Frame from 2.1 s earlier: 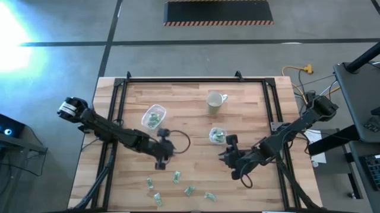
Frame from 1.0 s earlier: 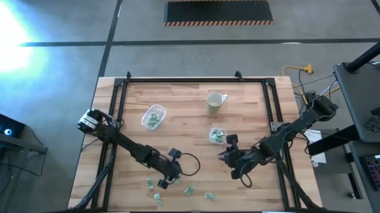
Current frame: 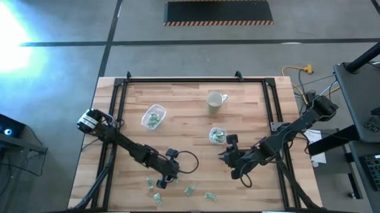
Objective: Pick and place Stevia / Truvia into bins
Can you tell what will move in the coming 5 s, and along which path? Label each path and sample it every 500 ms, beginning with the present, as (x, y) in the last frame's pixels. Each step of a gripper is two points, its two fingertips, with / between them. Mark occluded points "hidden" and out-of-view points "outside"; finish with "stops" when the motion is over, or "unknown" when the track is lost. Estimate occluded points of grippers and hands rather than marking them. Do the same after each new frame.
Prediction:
green sweetener packet: (176, 177) (175, 176) hidden hidden (154, 117) stops
robot's left gripper: (179, 172)/(178, 177) (179, 174)/(179, 174) (178, 155)/(178, 156) (164, 124)/(164, 124) (152, 116)/(152, 116) (151, 115)/(152, 118) (153, 116)/(155, 120) stops
robot's right gripper: (219, 157)/(219, 155) (219, 157)/(219, 155) (219, 157)/(219, 155) (219, 157)/(219, 155) (219, 157)/(219, 155) (219, 157)/(219, 155) (218, 176)/(217, 174) (217, 201)/(215, 198) (215, 201)/(210, 196) stops

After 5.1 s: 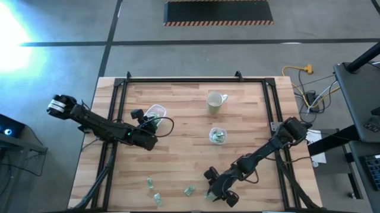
green sweetener packet: (210, 196) (210, 196) (210, 198) (209, 198) (210, 196) (211, 196) (209, 192) (213, 165) (218, 137) stops
robot's right gripper: (213, 201)/(208, 195) (213, 201)/(208, 195) (212, 203)/(207, 197) (212, 201)/(208, 196) (211, 199)/(209, 197) (210, 198)/(210, 198) (208, 193)/(208, 193) (213, 157)/(212, 156) (216, 136)/(216, 136) (217, 134)/(217, 133) (216, 137)/(216, 132)

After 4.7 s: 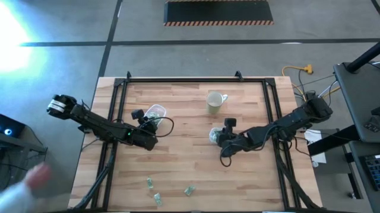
green sweetener packet: (150, 183) (150, 183) (150, 183) (150, 183) (150, 183) (150, 183) (150, 183) (152, 179) (157, 157) (156, 130) (154, 120)
robot's left gripper: (155, 118)/(157, 122) (166, 132)/(167, 137) (180, 159)/(178, 165) (168, 176)/(166, 181) (155, 181)/(154, 186) (152, 180)/(151, 186) (152, 180)/(151, 186) (154, 179)/(154, 180) (158, 157)/(158, 157) (156, 126)/(156, 127) (153, 117)/(154, 117)
robot's right gripper: (217, 135)/(217, 132) (215, 144)/(216, 138) (219, 156)/(219, 151) stops

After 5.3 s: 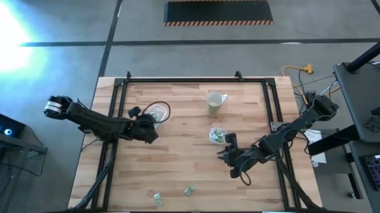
green sweetener packet: (158, 199) (158, 199) (158, 199) (158, 199) (158, 199) (159, 197) (161, 191) (164, 165) (159, 133) (154, 120) (153, 119)
robot's left gripper: (152, 116)/(155, 120) (163, 135)/(164, 140) (165, 166)/(162, 172) (163, 189)/(160, 195) (164, 196)/(160, 201) (163, 196)/(160, 200) (162, 195)/(162, 195) (167, 168)/(167, 168) (157, 132)/(157, 132) (154, 120)/(154, 120) (151, 119)/(152, 121)

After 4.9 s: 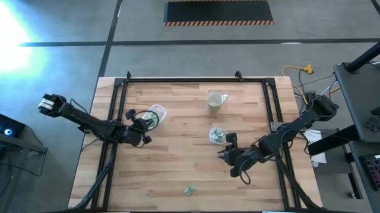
green sweetener packet: (189, 191) (189, 191) (189, 191) (189, 191) (189, 191) (190, 191) (191, 187) (200, 167) (213, 143) (216, 137) (217, 137)
robot's left gripper: (152, 120)/(152, 120) (154, 118)/(157, 123) (157, 124)/(159, 128) stops
robot's right gripper: (218, 156)/(218, 153) (216, 159)/(215, 156) (201, 179)/(200, 176) (192, 189)/(188, 184) (192, 193)/(187, 187) (192, 190)/(190, 188) (190, 189)/(190, 189) (200, 164)/(200, 164) (212, 144)/(212, 143) (217, 136)/(217, 136) (217, 137)/(217, 137)

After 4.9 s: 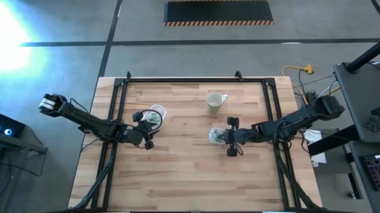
robot's left gripper: (157, 124)/(159, 129) (157, 124)/(159, 129) (157, 124)/(159, 129) (157, 124)/(159, 129) (159, 124)/(161, 129) (163, 119)/(165, 124) (161, 113)/(162, 118) (149, 113)/(151, 119) (147, 116)/(148, 122) (149, 118)/(150, 124) (150, 119)/(150, 125)
robot's right gripper: (217, 137)/(217, 137) (217, 137)/(217, 137) (216, 138)/(216, 136) (217, 138)/(217, 133) (218, 139)/(218, 135) (231, 140)/(230, 135) (244, 133)/(243, 129) (248, 129)/(248, 126) (248, 130)/(248, 127) (244, 135)/(243, 132) (244, 135)/(243, 132)

